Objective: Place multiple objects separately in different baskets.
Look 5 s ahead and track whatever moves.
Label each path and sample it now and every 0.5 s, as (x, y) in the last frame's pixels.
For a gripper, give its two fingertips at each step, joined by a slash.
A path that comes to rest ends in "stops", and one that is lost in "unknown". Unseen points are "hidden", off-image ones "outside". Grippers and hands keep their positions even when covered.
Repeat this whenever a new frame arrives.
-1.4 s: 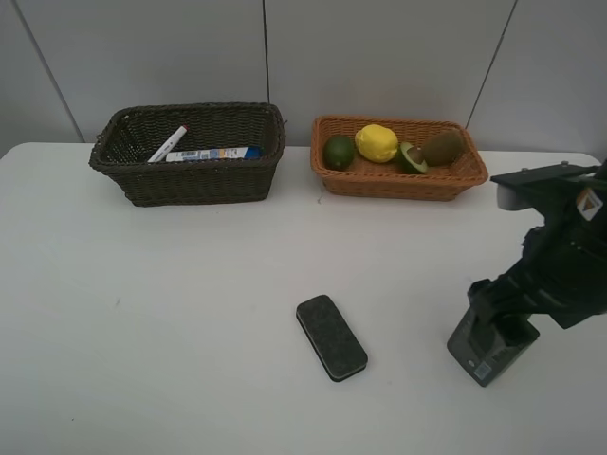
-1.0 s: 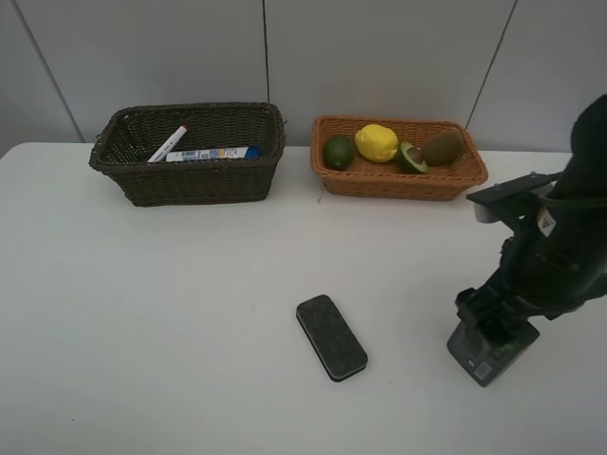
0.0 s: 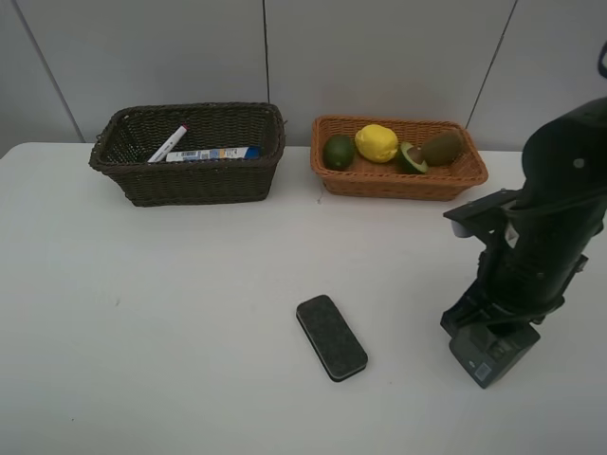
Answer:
dark green bottle: (497, 341) (414, 275) (331, 210) (248, 144) (229, 149) stops
black whiteboard eraser: (332, 337) (332, 337) (332, 337) (332, 337) (332, 337) (332, 337) (332, 337) (333, 337) (335, 336) (337, 336) (328, 271)
black robot gripper: (471, 332)/(510, 351) (396, 249)/(437, 265) (320, 167)/(364, 179) (245, 85)/(290, 93) (239, 61)/(298, 73) (251, 78)/(321, 85) (294, 293)/(363, 261) (303, 322)/(363, 292) (309, 333)/(360, 309) (315, 343)/(357, 326) (307, 276)/(347, 263)

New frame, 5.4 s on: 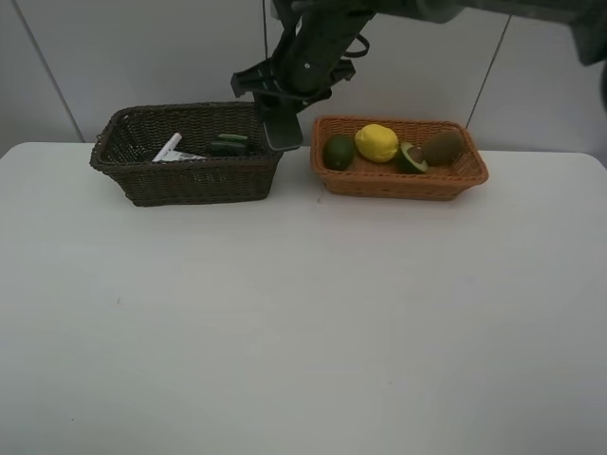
black whiteboard eraser: (278, 116) (221, 129) (177, 141) (173, 148) stops
black robot gripper: (260, 116)/(298, 108) (241, 92)/(289, 86) (264, 75)/(322, 71) (422, 77)/(485, 80) (550, 73)/(605, 78) outside outside outside outside outside outside

